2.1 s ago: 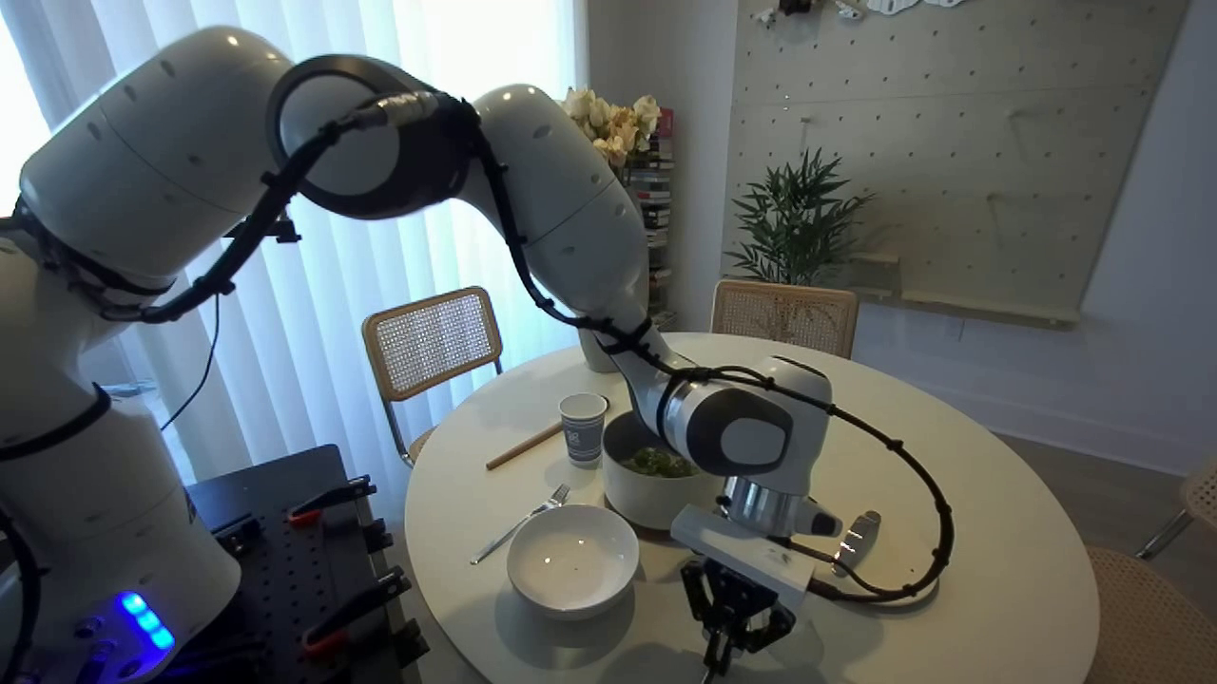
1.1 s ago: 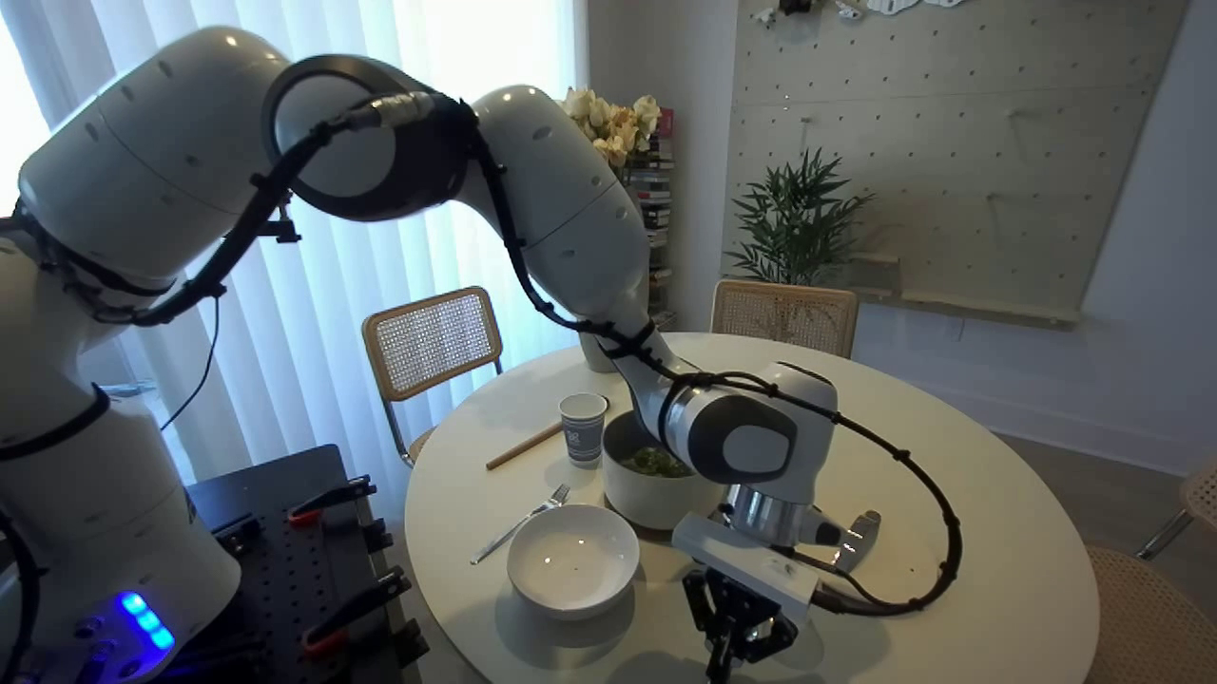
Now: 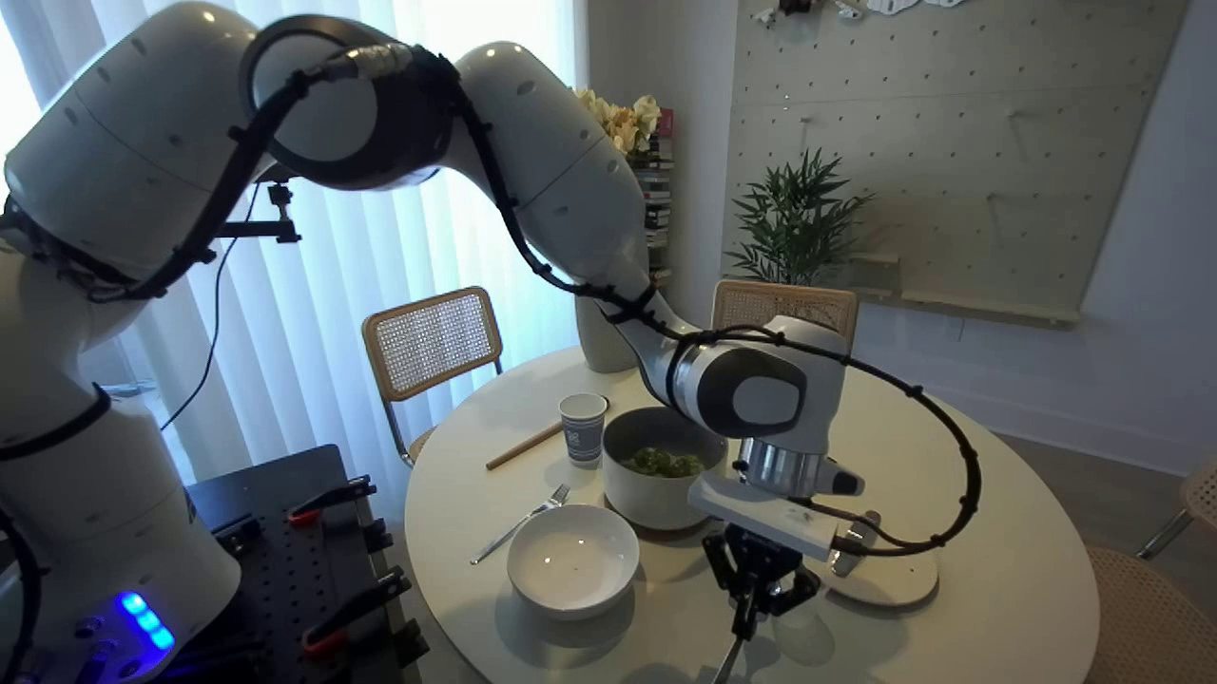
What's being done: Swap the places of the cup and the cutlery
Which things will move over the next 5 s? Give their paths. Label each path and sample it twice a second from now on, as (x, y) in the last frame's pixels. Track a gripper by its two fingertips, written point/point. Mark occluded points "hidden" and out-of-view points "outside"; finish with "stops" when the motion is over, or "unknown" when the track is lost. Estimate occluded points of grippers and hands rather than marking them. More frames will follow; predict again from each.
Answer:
metal spoon: (736, 646) (720, 610) (702, 574) (667, 550) (624, 517) (568, 478) (513, 458) (480, 461) (466, 468) (461, 477) (469, 485)
gripper: (748, 637)/(741, 633) (740, 590)/(734, 588) (716, 559)/(710, 556) (682, 543)/(677, 540) (641, 514)/(636, 511) (577, 478)/(573, 476) (524, 458)/(520, 456) (489, 462)/(486, 460) (467, 468)/(463, 466) (468, 478)/(464, 476) (477, 485)/(474, 482)

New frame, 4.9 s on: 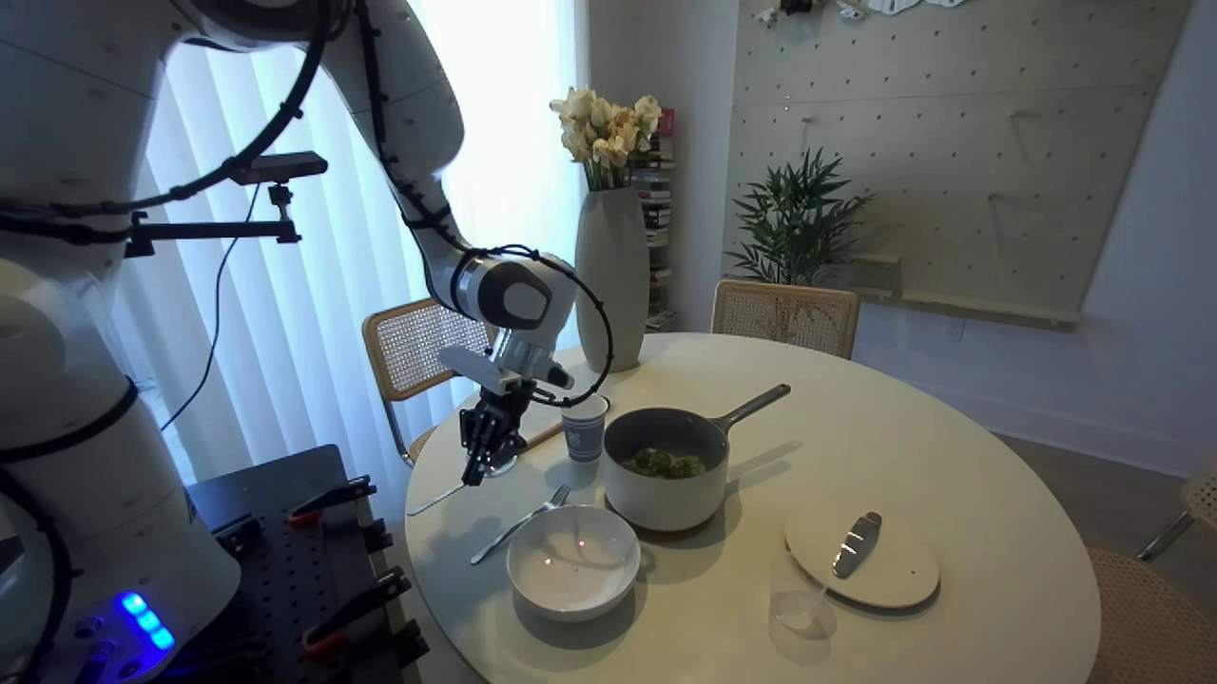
metal spoon: (466, 484) (476, 487) (486, 490) (494, 493) (497, 498) (501, 502) stops
gripper: (474, 484)/(470, 482) (485, 488)/(482, 485) (494, 491)/(490, 488) (503, 493)/(499, 491) (506, 498)/(503, 496) (510, 502)/(507, 500) (512, 503)/(509, 501) (517, 507)/(505, 498) (529, 509)/(499, 486) (538, 492)/(505, 467) (547, 461)/(514, 439)

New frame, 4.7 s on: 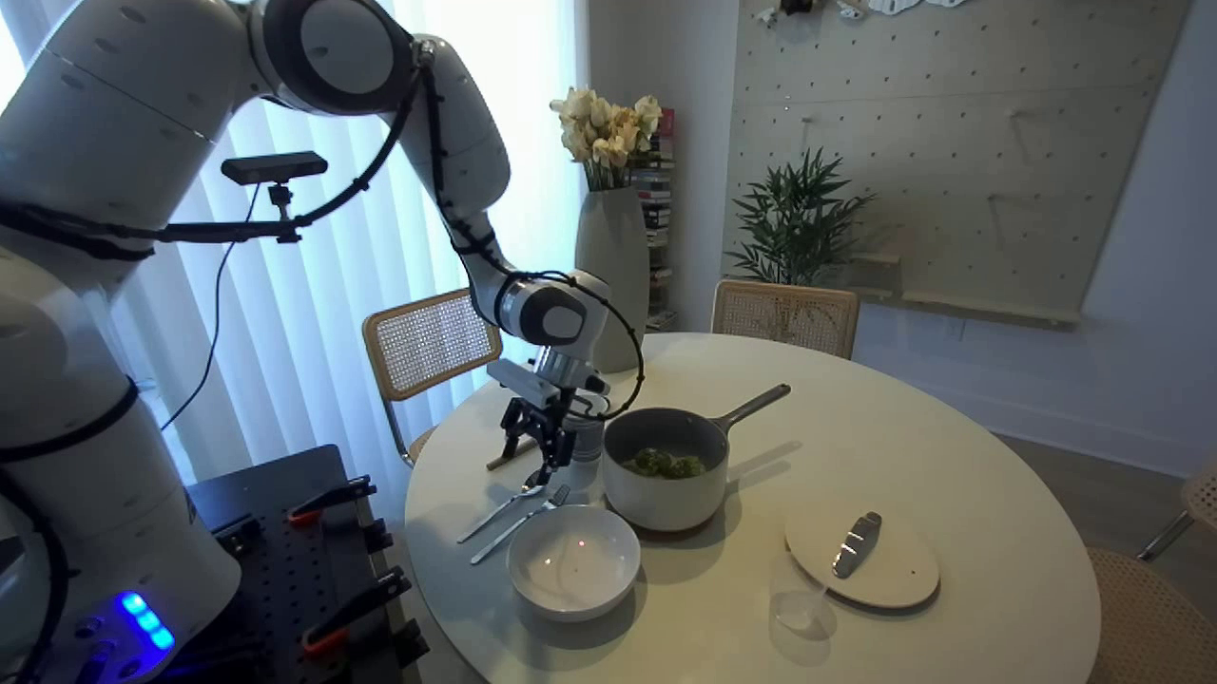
gripper: (542, 483)/(510, 458) (546, 453)/(512, 431) (546, 432)/(511, 412) (558, 412)/(523, 394) (568, 404)/(532, 388) (583, 410)/(546, 395) (593, 414)/(557, 399) (592, 410)/(556, 396) (586, 407)/(551, 395) (579, 408)/(564, 403) (587, 405)/(586, 404)

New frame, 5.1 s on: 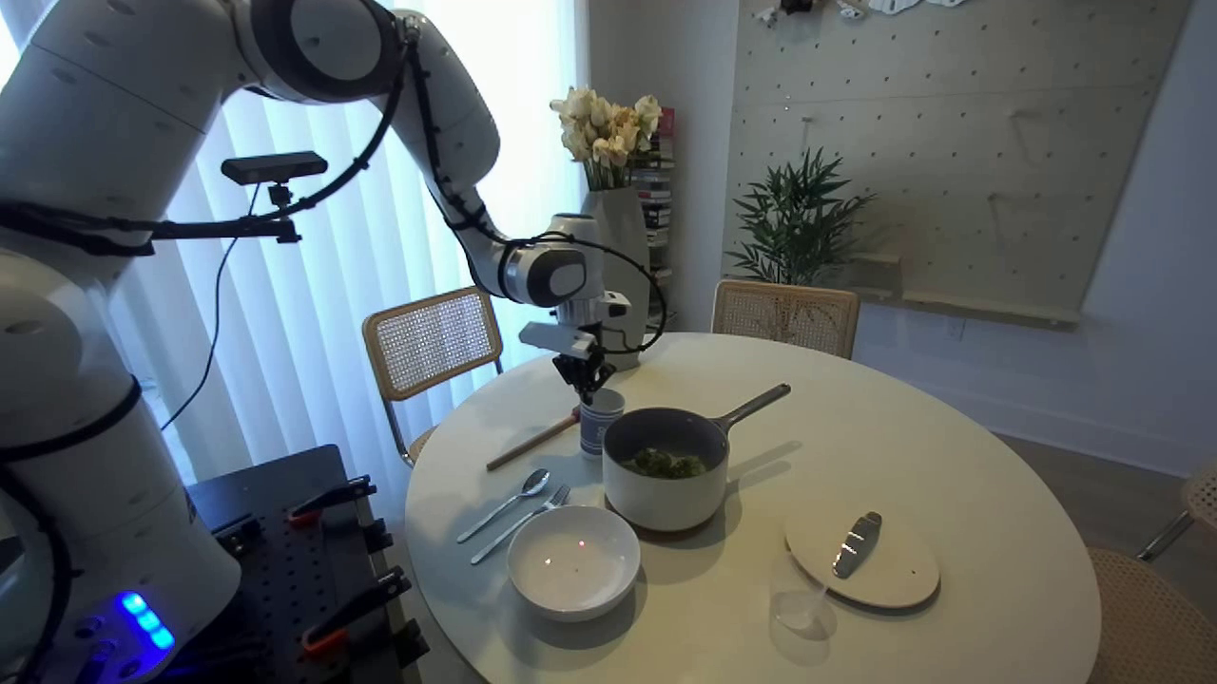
blue and white paper cup: (599, 422) (598, 403) (578, 382) (567, 375) (592, 402) (641, 452) (687, 507) (702, 551) (700, 576) (698, 591) (696, 601)
gripper: (588, 405)/(587, 405) (589, 389)/(588, 388) (565, 364)/(564, 363) (548, 350)/(546, 349) (575, 372)/(574, 371) (625, 419)/(623, 418) (680, 472)/(678, 471) (695, 518)/(694, 517) (686, 543)/(684, 542) (685, 557)/(683, 556) (687, 564)/(685, 563)

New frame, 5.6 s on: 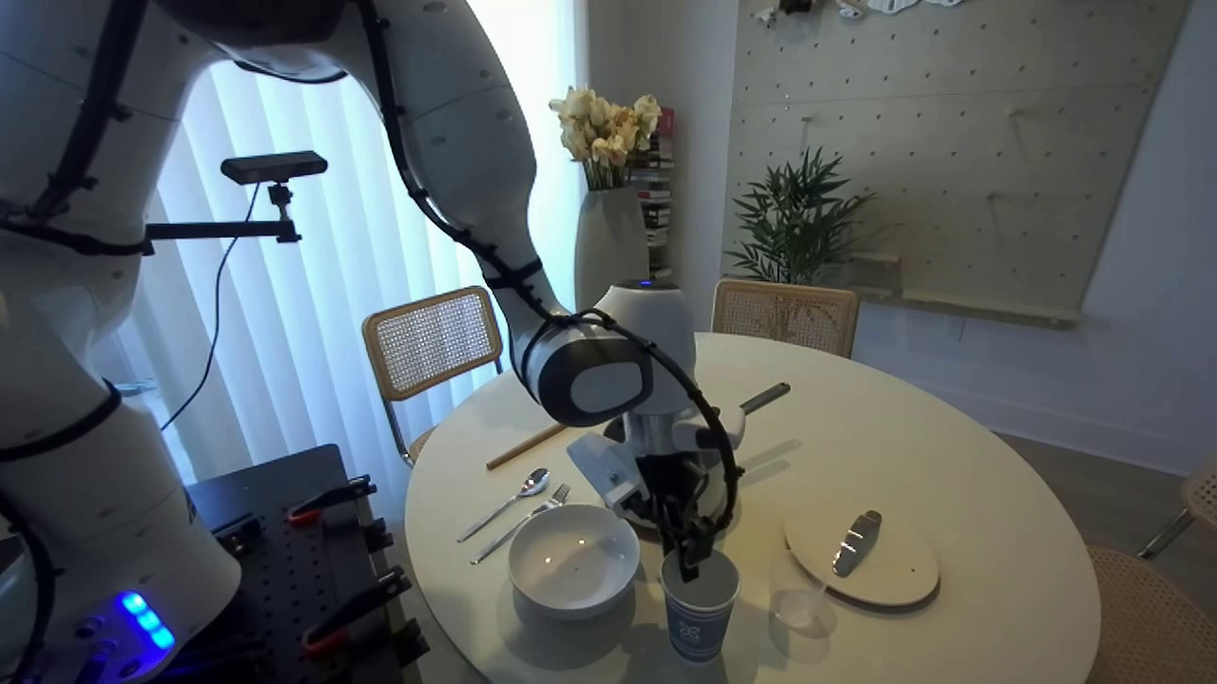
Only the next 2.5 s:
gripper: (691, 578)/(675, 560) (697, 576)/(659, 537) (699, 541)/(658, 505) (715, 490)/(671, 460) (706, 485)/(660, 455) (706, 485)/(660, 455)

